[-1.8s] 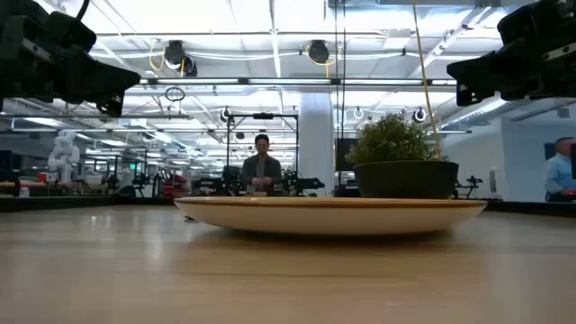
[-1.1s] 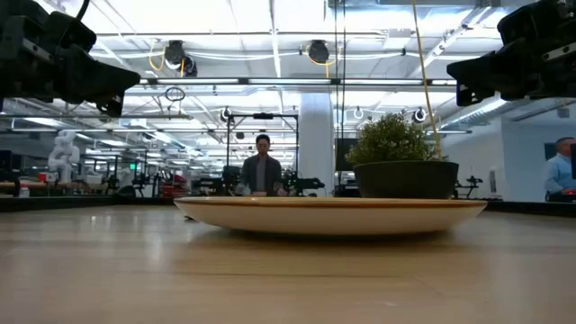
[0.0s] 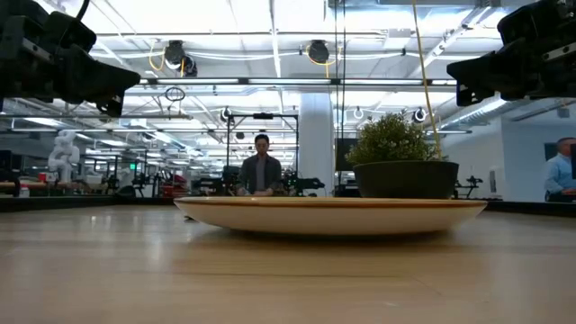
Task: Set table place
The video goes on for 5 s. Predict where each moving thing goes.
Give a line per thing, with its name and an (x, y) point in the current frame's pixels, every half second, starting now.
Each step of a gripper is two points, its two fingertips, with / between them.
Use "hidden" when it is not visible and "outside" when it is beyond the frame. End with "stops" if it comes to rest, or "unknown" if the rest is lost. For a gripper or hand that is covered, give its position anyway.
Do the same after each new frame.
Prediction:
robot's right gripper: (441, 91)/(441, 91) (441, 91)/(441, 91) (441, 91)/(441, 91) (441, 91)/(441, 91) (441, 91)/(441, 91) (441, 91)/(441, 91) (438, 81)/(438, 81) (438, 81)/(438, 81) (438, 81)/(438, 81) (438, 73)/(438, 73) (428, 49)/(428, 49)

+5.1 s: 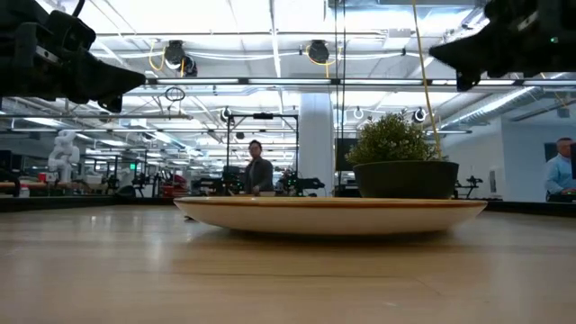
robot's right gripper: (421, 56)/(421, 56) (408, 78)/(408, 78) (408, 120)/(408, 120) (411, 148)/(411, 148) (409, 161)/(409, 161) (406, 160)/(406, 160) (405, 160)/(407, 161) (410, 163)/(415, 167) (411, 185)/(416, 187) (409, 191)/(414, 193) (410, 191)/(412, 192)

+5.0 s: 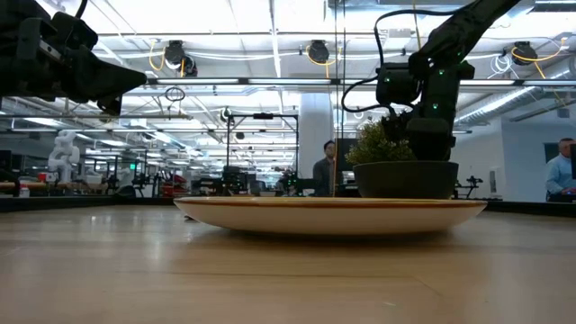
dark green bowl: (406, 189) (419, 185) (415, 167) (398, 128) (399, 104) (401, 93) (387, 81) (356, 84) (343, 63) (334, 65) (329, 107)
robot's right gripper: (410, 191)/(412, 192) (412, 192)/(412, 192) (391, 161)/(392, 161) (385, 132)/(385, 132) (381, 113)/(381, 113) (385, 110)/(385, 110) (370, 111)/(370, 111) (333, 107)/(333, 107) (314, 98)/(314, 98) (311, 97)/(311, 97) (306, 140)/(306, 140)

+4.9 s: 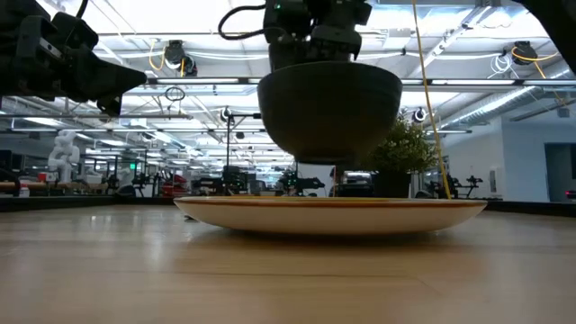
dark green bowl: (329, 110) (329, 94) (331, 88) (332, 89) (326, 127) (323, 150) (324, 158) (325, 166) (321, 164) (320, 158) (319, 152)
robot's right gripper: (308, 141)/(308, 141) (301, 135)/(301, 135) (301, 132)/(301, 132) (302, 133)/(302, 133) (300, 167)/(300, 167) (291, 165)/(291, 165) (294, 166)/(294, 166) (303, 185)/(303, 185) (298, 185)/(298, 185) (303, 187)/(303, 187) (312, 205)/(312, 205)

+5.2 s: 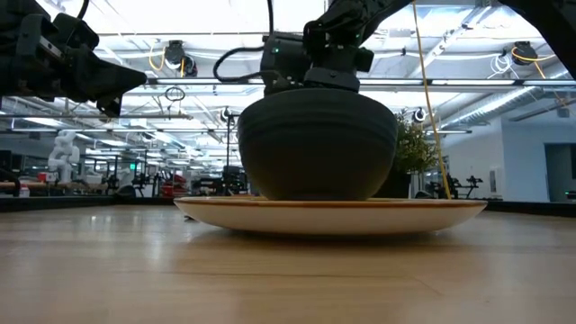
dark green bowl: (317, 150) (327, 155) (328, 158) (326, 161) (325, 163) (326, 165) (330, 165) (336, 164) (337, 159) (337, 158) (341, 156)
robot's right gripper: (311, 200)/(311, 200) (322, 199)/(322, 199) (335, 202)/(335, 202) (325, 202)/(325, 202) (332, 203)/(332, 203) (337, 203)/(337, 203) (341, 204)/(341, 204) (344, 204)/(344, 204) (341, 204)/(341, 204) stops

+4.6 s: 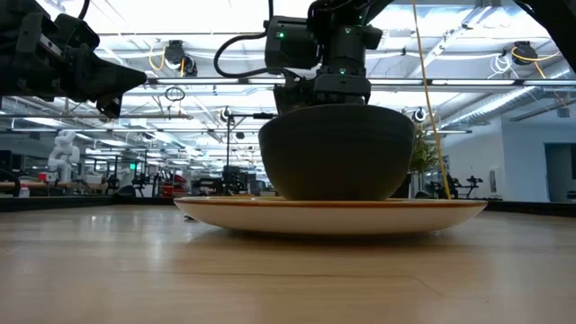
dark green bowl: (337, 157) (342, 156) (347, 155) (345, 157) (345, 157) (346, 152) (350, 146) (351, 153) (352, 162) stops
robot's right gripper: (339, 204)/(339, 204) (338, 204)/(337, 204) (334, 203)/(333, 203) (335, 203)/(334, 202) (336, 204)/(335, 203) (339, 205)/(337, 203) (336, 204)/(335, 202) (332, 194)/(330, 192) (326, 159)/(325, 159) (334, 148)/(332, 149) (324, 89)/(323, 91)

